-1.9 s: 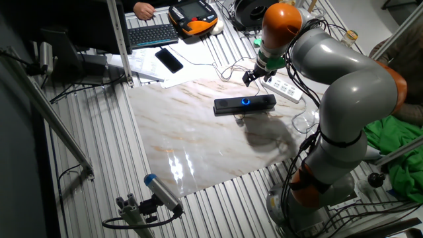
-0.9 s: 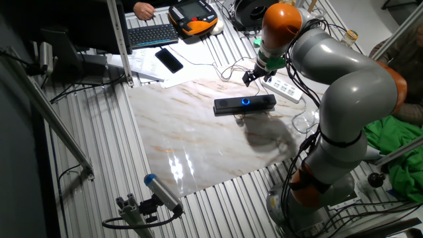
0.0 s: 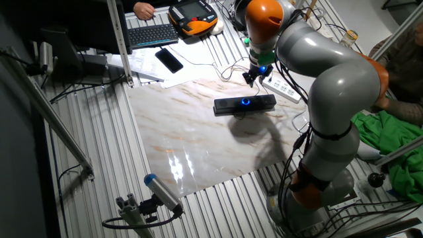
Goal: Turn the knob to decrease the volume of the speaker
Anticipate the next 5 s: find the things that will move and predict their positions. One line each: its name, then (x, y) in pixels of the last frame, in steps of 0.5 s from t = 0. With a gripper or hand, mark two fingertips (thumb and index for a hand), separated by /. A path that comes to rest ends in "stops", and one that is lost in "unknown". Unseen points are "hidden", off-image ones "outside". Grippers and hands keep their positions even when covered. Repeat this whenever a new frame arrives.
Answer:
gripper: (251, 87)/(260, 84) (254, 86)/(256, 85) (255, 86)/(255, 86) (255, 86)/(255, 86) (255, 86)/(255, 86) (255, 86)/(255, 86) (255, 86)/(255, 86) (255, 86)/(255, 86) (253, 86)/(255, 86) (246, 88)/(252, 91) (242, 89)/(250, 94)

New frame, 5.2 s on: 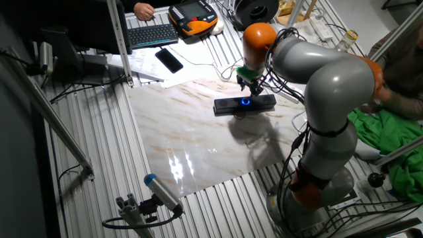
black soundbar speaker: (245, 104) (245, 104) (245, 104) (247, 105) (250, 106) (253, 106) (255, 104) stops
hand on the right: outside outside (277, 97)/(271, 108) (278, 101)/(272, 113) (280, 106)/(274, 118) (284, 108)/(277, 120) (286, 109)/(279, 120) stops
gripper: (242, 91)/(249, 97) (241, 94)/(248, 100) (241, 96)/(248, 102) (240, 97)/(247, 103) (241, 97)/(247, 103) (240, 97)/(247, 103) (242, 97)/(249, 102) (249, 95)/(256, 101) stops

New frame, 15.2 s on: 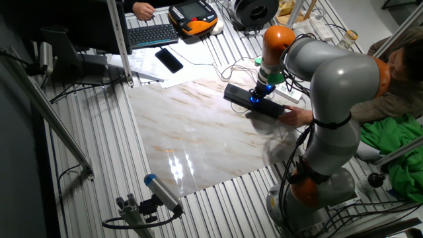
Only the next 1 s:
hand on the left: (155, 11)/(153, 17) (159, 16)/(157, 22) (162, 21)/(161, 28)

